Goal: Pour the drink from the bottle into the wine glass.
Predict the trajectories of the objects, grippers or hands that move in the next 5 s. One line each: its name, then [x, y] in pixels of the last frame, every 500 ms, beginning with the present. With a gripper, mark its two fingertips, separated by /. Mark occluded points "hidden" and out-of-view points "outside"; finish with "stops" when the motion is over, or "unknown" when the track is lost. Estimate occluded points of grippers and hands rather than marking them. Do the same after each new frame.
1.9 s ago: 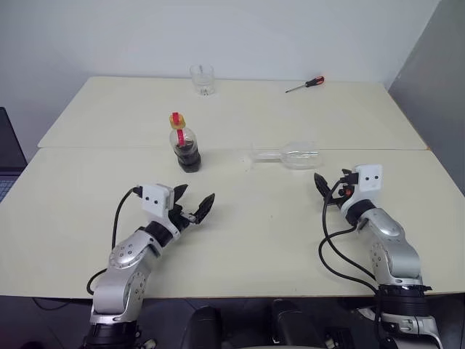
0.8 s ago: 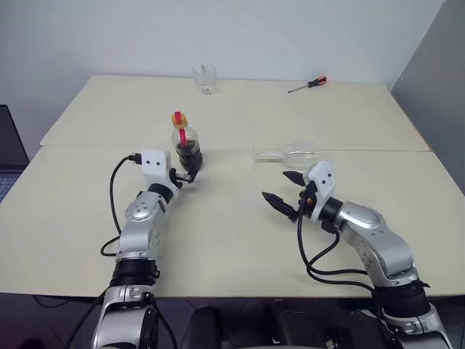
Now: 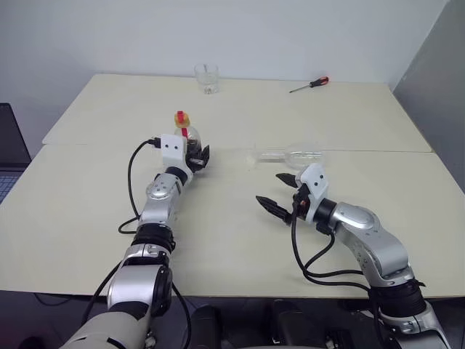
plastic bottle of dark drink: [189, 145] [194, 147] [227, 167] [236, 170] [237, 169] stops
yellow bottle cap with red tape: [181, 118] [189, 120] [223, 140] [237, 145] [238, 143] stops
left gripper: [179, 145]/[209, 145] [185, 145]/[206, 145] [220, 164]/[240, 168] [229, 168]/[248, 173] stops
right gripper: [256, 196]/[275, 174] [259, 172]/[281, 151] [235, 141]/[262, 124] [225, 148]/[250, 132] [221, 151]/[244, 137] [225, 147]/[242, 137] [227, 143]/[239, 135] [227, 144]/[235, 133] [230, 148]/[232, 136] [236, 155]/[240, 132] [232, 122]/[251, 99]

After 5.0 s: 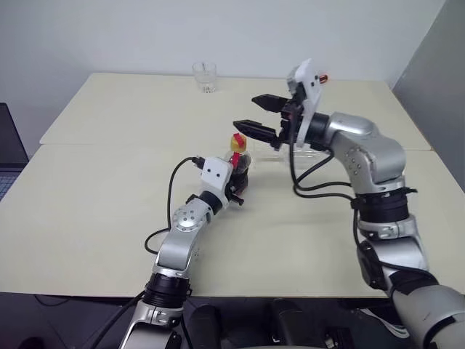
yellow bottle cap with red tape: [238, 140] [238, 140] [239, 141] [243, 142] [248, 142] [246, 142] [245, 142] stops
right gripper: [232, 122]/[251, 99] [221, 127]/[246, 111] [214, 130]/[242, 118] [218, 131]/[245, 120] [222, 132]/[248, 121] [227, 138]/[253, 125] [233, 143]/[259, 129] [240, 149]/[264, 134] [232, 148]/[257, 133] [223, 140]/[248, 126] [217, 132]/[243, 120]

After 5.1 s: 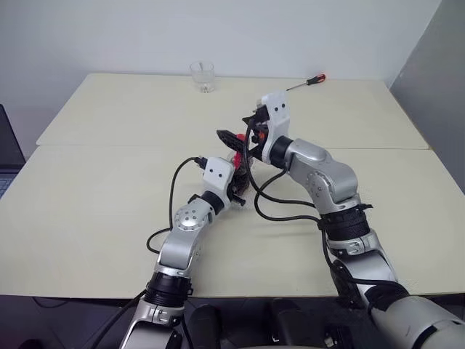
plastic bottle of dark drink: [239, 167] [243, 167] [243, 164] [243, 163] [243, 161] [239, 160] [217, 153] [171, 143] [137, 148] [134, 155] [130, 160]
yellow bottle cap with red tape: [241, 140] [247, 140] [250, 136] [249, 134] [249, 132] [281, 128] [329, 150] [368, 190] [365, 188] [363, 189] [361, 189]
left gripper: [231, 168]/[250, 174] [234, 168]/[252, 175] [234, 167]/[252, 173] [234, 164]/[252, 172] [233, 163]/[251, 169] [229, 162]/[247, 168] [206, 155]/[226, 159] [161, 145]/[182, 145] [129, 151]/[149, 151] [124, 159]/[149, 158] [120, 165]/[151, 164]
right gripper: [217, 130]/[242, 119] [222, 130]/[248, 117] [237, 135]/[262, 120] [240, 136]/[253, 127] [240, 134]/[251, 126] [273, 129]/[284, 124] [320, 149]/[332, 146] [360, 189]/[373, 185] [355, 185]/[372, 185] [346, 175]/[376, 174] [343, 164]/[374, 162]

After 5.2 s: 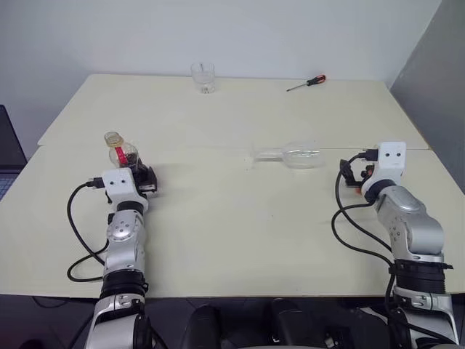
plastic bottle of dark drink: [129, 162] [129, 162] [126, 163] [123, 164] [121, 164] stops
clear wine glass: [287, 156] [287, 156] [285, 155] [283, 154] [282, 153] [280, 152] [279, 152] [279, 152] [279, 152] [275, 149] [254, 135]
left gripper: [118, 168]/[151, 167] [124, 188]/[158, 187] [179, 190]/[207, 200] [207, 181]/[230, 200] [199, 178]/[222, 197] [198, 177]/[222, 196] [196, 178]/[220, 196] [195, 178]/[219, 196] [194, 179]/[218, 196] [192, 179]/[216, 196] [187, 186]/[212, 201]
right gripper: [341, 160]/[373, 158] [316, 149]/[346, 149] [287, 152]/[311, 168] [276, 151]/[294, 177] [277, 141]/[289, 165] [277, 142]/[288, 164] [270, 138]/[280, 162] [262, 134]/[273, 161] [258, 135]/[267, 158] [257, 144]/[261, 152] [240, 139]/[246, 144]

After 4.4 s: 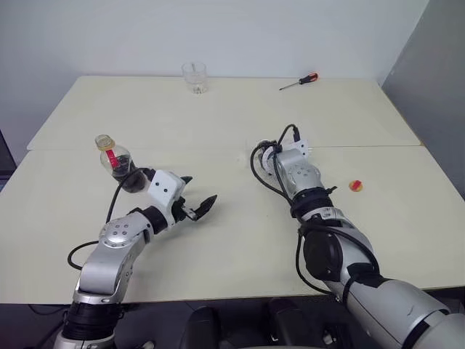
clear wine glass: [279, 151] [258, 138] [238, 124] [221, 129] [216, 159] [217, 164] [224, 167] [227, 168] stops
left gripper: [193, 177]/[217, 195] [188, 185]/[213, 200] [184, 192]/[209, 205] [178, 195]/[203, 207] [167, 187]/[193, 199] [170, 190]/[194, 202] [172, 188]/[196, 201] [172, 189]/[196, 203] [157, 189]/[184, 201] [134, 188]/[166, 196] [107, 186]/[144, 185]
right gripper: [260, 145]/[264, 154] [243, 140]/[249, 145] [226, 135]/[235, 137] [211, 147]/[221, 146] [211, 172]/[220, 170] [213, 177]/[223, 175] [217, 186]/[228, 180] [216, 197]/[231, 182] [251, 193]/[268, 170] [289, 180]/[304, 151] [291, 156]/[298, 117]

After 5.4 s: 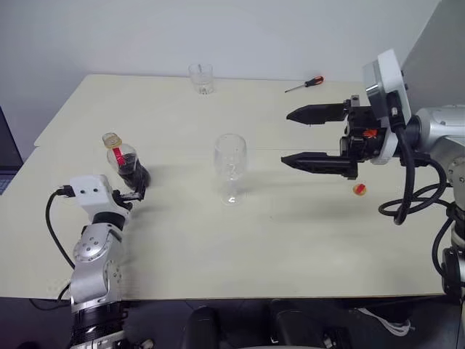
plastic bottle of dark drink: [126, 163] [133, 151] [141, 137] [150, 122] [173, 108] [191, 107] [201, 104] [202, 112] [204, 109] stops
left gripper: [106, 177]/[142, 174] [118, 162]/[150, 161] [129, 145]/[156, 144] [139, 128]/[161, 128] [163, 107]/[178, 116] [182, 99]/[189, 116] [190, 95]/[193, 115] [193, 103]/[196, 122] [198, 100]/[198, 120] [201, 98]/[200, 118] [203, 99]/[200, 118]
right gripper: [280, 159]/[286, 117] [279, 163]/[286, 122] [279, 167]/[288, 127] [279, 171]/[290, 132] [278, 171]/[293, 134] [271, 169]/[290, 135] [264, 168]/[285, 135] [261, 171]/[281, 138] [262, 169]/[282, 137] [260, 170]/[280, 138] [259, 171]/[278, 139]

